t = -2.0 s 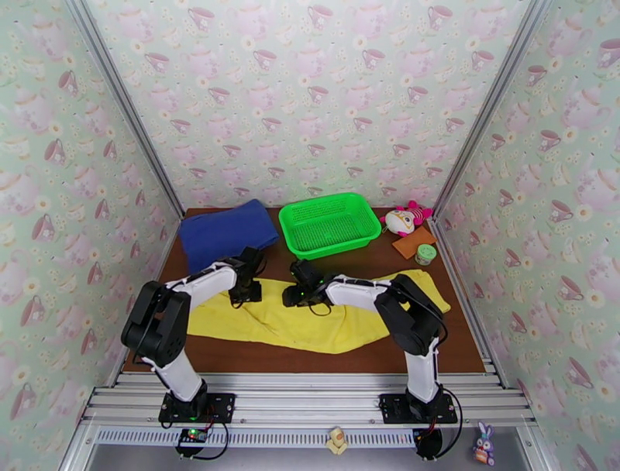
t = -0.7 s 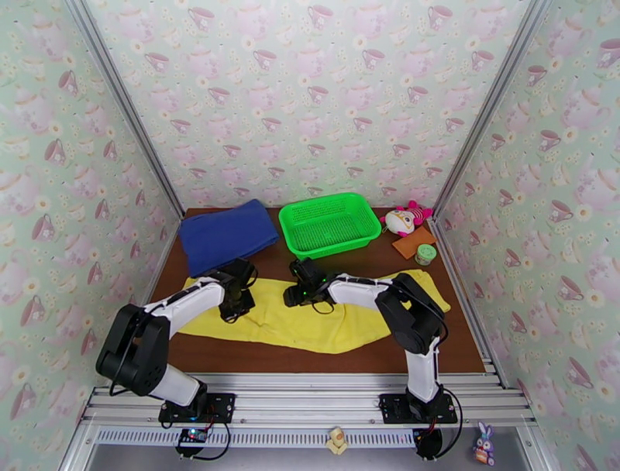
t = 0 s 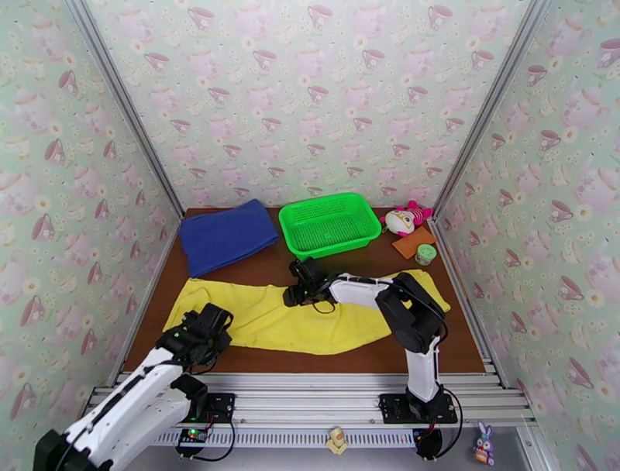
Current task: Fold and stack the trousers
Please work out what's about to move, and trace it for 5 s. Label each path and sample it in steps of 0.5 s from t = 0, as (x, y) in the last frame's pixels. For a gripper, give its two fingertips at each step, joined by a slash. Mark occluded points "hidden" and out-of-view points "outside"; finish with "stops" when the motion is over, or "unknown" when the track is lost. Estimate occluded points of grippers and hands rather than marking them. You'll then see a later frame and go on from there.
left gripper: (221, 338)/(223, 333) (216, 326)/(218, 322) (210, 315)/(214, 311) (204, 309)/(208, 305) (192, 322)/(195, 318) (178, 323)/(187, 314) (172, 310)/(190, 293) (176, 302)/(195, 284) (177, 299)/(186, 291) (176, 294)/(179, 291) (172, 288)/(175, 285)

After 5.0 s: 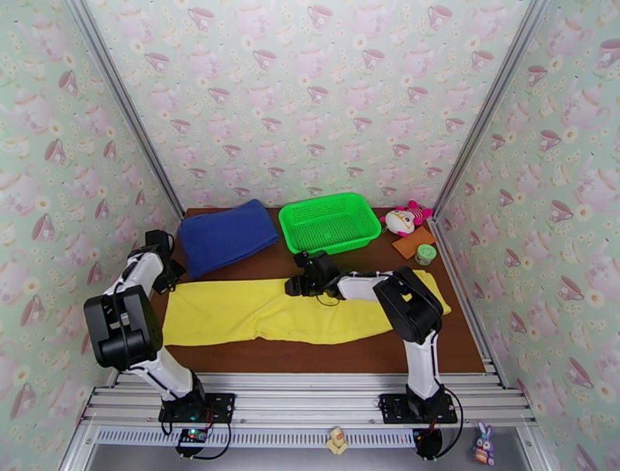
yellow trousers: (302, 309) (301, 308) (303, 310) (303, 312) (300, 311) (294, 306) (287, 302) (281, 301) (286, 301) (291, 301) (293, 301)
left gripper: (172, 288)/(175, 285) (171, 286)/(175, 282) (167, 286)/(181, 270) (176, 294)/(186, 278) (179, 296)/(185, 282) (171, 289)/(175, 281) (166, 281)/(167, 277) (170, 271)/(172, 267) (217, 270)/(218, 266) (260, 277)/(261, 273) (285, 288)/(286, 284)
right gripper: (289, 292)/(289, 286) (289, 292)/(289, 286) (288, 301)/(288, 296) (298, 305)/(298, 299) (310, 305)/(310, 298) (326, 299)/(326, 292) (340, 295)/(340, 288) (348, 296)/(348, 290) (350, 288)/(350, 282) stops

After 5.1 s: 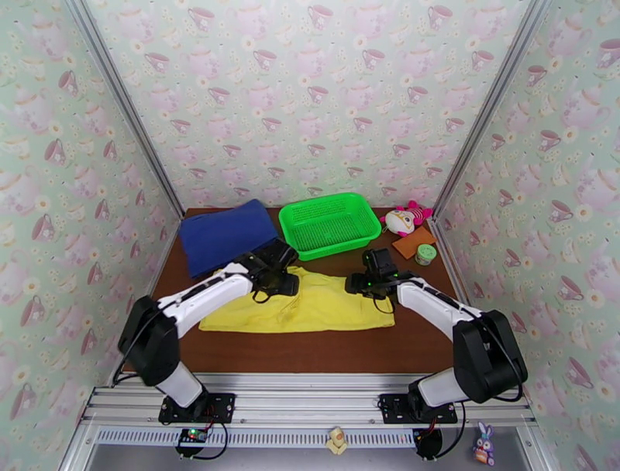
yellow trousers: (294, 301) (295, 301) (297, 301) (295, 301) (281, 299) (266, 297) (273, 298) (281, 300) (285, 300) (289, 300) (290, 300)
left gripper: (290, 291)/(291, 287) (292, 297)/(294, 293) (295, 303)/(297, 299) (285, 303)/(287, 299) (224, 283)/(226, 280) (163, 264)/(164, 260) (182, 260)/(183, 256) (216, 267)/(217, 263) (246, 280)/(247, 276) (277, 292)/(278, 288) (280, 296)/(290, 283)

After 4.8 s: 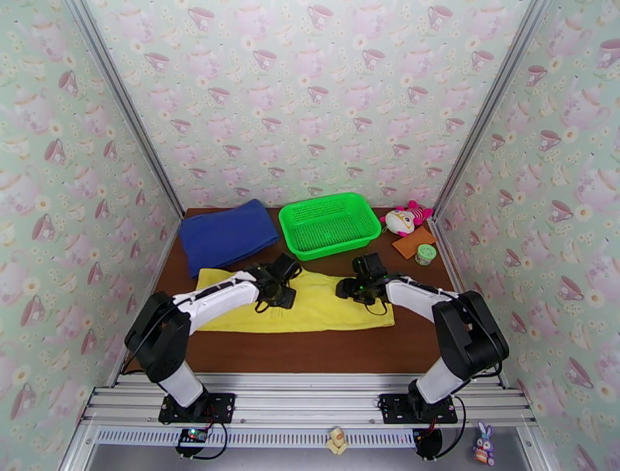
left gripper: (282, 305)/(288, 291) (277, 282)/(293, 272) (271, 285)/(289, 281) (271, 286)/(288, 287) (267, 294)/(280, 289) (263, 301)/(272, 291) (268, 311)/(279, 300) (272, 321)/(286, 309) (272, 323)/(287, 311) (278, 327)/(289, 312) (244, 306)/(251, 290)
right gripper: (339, 294)/(339, 288) (339, 294)/(339, 288) (338, 294)/(338, 288) (338, 294)/(338, 288) (338, 294)/(338, 288) (338, 294)/(338, 288) (337, 294)/(337, 288) (335, 294)/(335, 288) (340, 294)/(340, 288) (346, 294)/(346, 289) (320, 291)/(320, 284)

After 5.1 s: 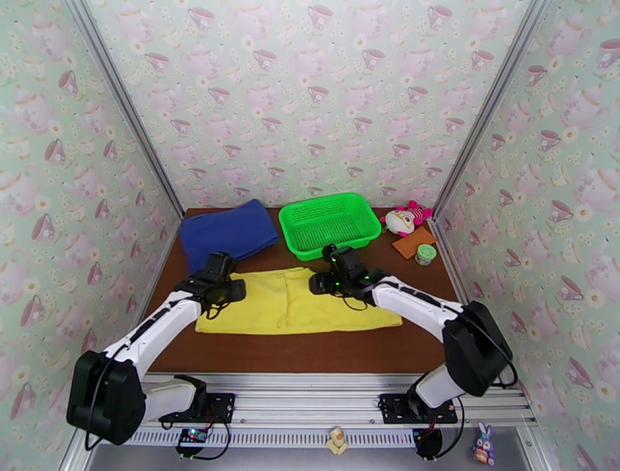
yellow trousers: (296, 302) (296, 302) (296, 302) (296, 302) (296, 302) (296, 302) (296, 302) (276, 302) (256, 302) (242, 303) (256, 303)
left gripper: (235, 300)/(241, 284) (214, 310)/(219, 293) (212, 321)/(218, 307) (204, 310)/(212, 296) (197, 290)/(205, 276) (201, 294)/(206, 284) (205, 298)/(207, 292) (195, 285)/(197, 280) (185, 273)/(186, 268) (185, 265)/(186, 260) (231, 273)/(232, 268)
right gripper: (313, 290)/(313, 283) (261, 287)/(261, 282) (264, 285)/(264, 279) (269, 285)/(269, 279) (258, 293)/(258, 286) (260, 299)/(260, 292) (263, 304)/(263, 298) (288, 306)/(288, 296) (314, 307)/(314, 295) (335, 308)/(335, 294) (332, 306)/(332, 295)

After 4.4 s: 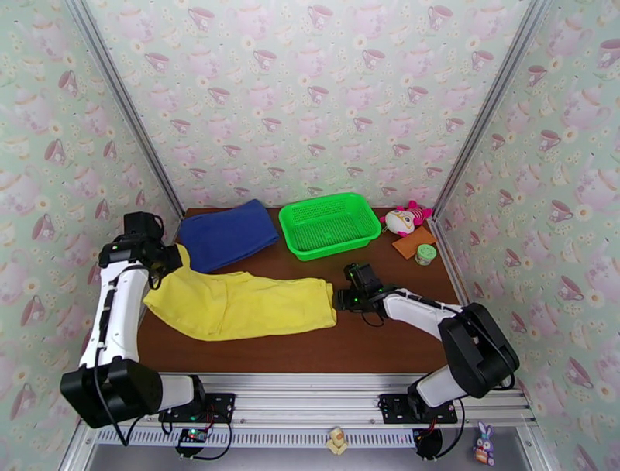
yellow trousers: (239, 302) (253, 303) (266, 304) (280, 304) (281, 304) (281, 302) (281, 301) (282, 300) (287, 300) stops
left gripper: (176, 264)/(177, 259) (222, 271)/(223, 267) (267, 279)/(268, 274) (312, 287)/(314, 282) (319, 292)/(323, 280) (309, 288)/(310, 271) (268, 294)/(268, 278) (262, 300)/(262, 284) (263, 304)/(263, 287) (261, 310)/(262, 293) (260, 321)/(262, 304)
right gripper: (335, 308)/(335, 294) (333, 307)/(333, 295) (330, 305)/(330, 296) (327, 303)/(327, 298) (330, 304)/(330, 296) (335, 306)/(335, 290) (317, 298)/(316, 285) (315, 293)/(314, 287) (325, 291)/(325, 285) (323, 298)/(323, 287) (313, 305)/(312, 289)

